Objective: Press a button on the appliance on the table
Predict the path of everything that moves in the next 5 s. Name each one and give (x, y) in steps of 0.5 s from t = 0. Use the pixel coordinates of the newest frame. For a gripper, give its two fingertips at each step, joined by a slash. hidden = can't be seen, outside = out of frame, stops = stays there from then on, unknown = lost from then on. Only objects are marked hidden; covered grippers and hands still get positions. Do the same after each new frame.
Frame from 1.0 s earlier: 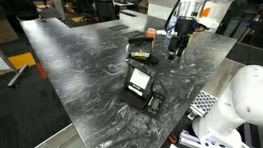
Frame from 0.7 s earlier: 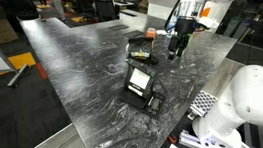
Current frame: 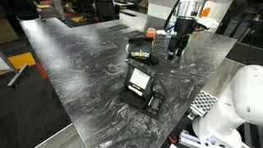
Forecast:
gripper: (178, 56)/(171, 59) (175, 61)/(166, 68) (174, 70)/(167, 79) (158, 72)/(155, 76) (158, 82)/(158, 82) (163, 87)/(163, 87) (162, 88)/(162, 88) (161, 87)/(161, 87) (157, 86)/(157, 86) (157, 85)/(157, 85) (159, 90)/(159, 90)

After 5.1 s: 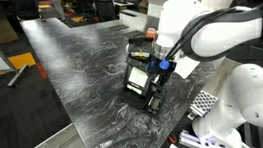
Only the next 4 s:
black coffee bag with white label: (138, 78) (138, 77) (137, 77) (136, 77) (136, 77) (133, 77) (130, 77) stops
gripper: (159, 91)/(159, 91) (159, 92)/(159, 92) (159, 95)/(159, 95) (159, 96)/(159, 96) (159, 96)/(159, 96) (157, 95)/(157, 95) (157, 95)/(157, 95) (157, 96)/(157, 96) (160, 95)/(160, 95)

